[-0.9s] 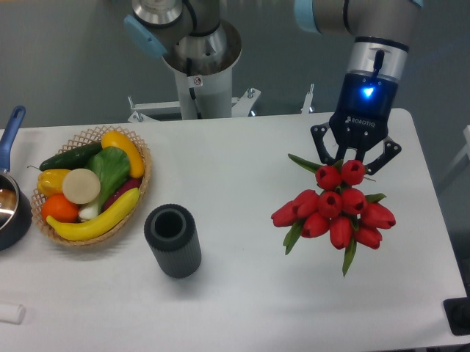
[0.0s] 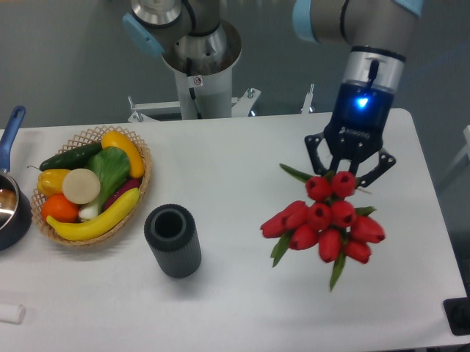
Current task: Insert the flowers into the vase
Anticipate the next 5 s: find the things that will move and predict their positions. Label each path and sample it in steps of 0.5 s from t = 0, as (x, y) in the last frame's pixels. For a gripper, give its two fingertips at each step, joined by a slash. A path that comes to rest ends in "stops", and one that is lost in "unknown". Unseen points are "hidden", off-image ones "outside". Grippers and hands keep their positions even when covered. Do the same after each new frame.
red tulip bouquet: (326, 221) (255, 215) (194, 170) (158, 142) (135, 143) (127, 161) (135, 185) (142, 208) (144, 210) (144, 220) (144, 222)
gripper: (343, 205)/(330, 201) (276, 223)/(263, 216) (215, 191)/(205, 181) (178, 169)/(169, 160) (152, 173)/(144, 162) (145, 184)/(138, 173) (148, 201)/(141, 190) (158, 223)/(151, 212) (158, 222)/(151, 212) (161, 230)/(154, 220) (164, 235)/(153, 217)

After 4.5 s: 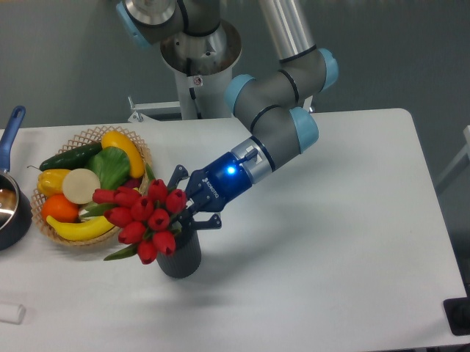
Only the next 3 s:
gripper: (161, 230)/(154, 220) (164, 235)/(153, 217) (179, 241)/(153, 203) (197, 234)/(168, 199) (278, 219)/(239, 194) (388, 152)/(334, 145) (403, 121)/(353, 116)

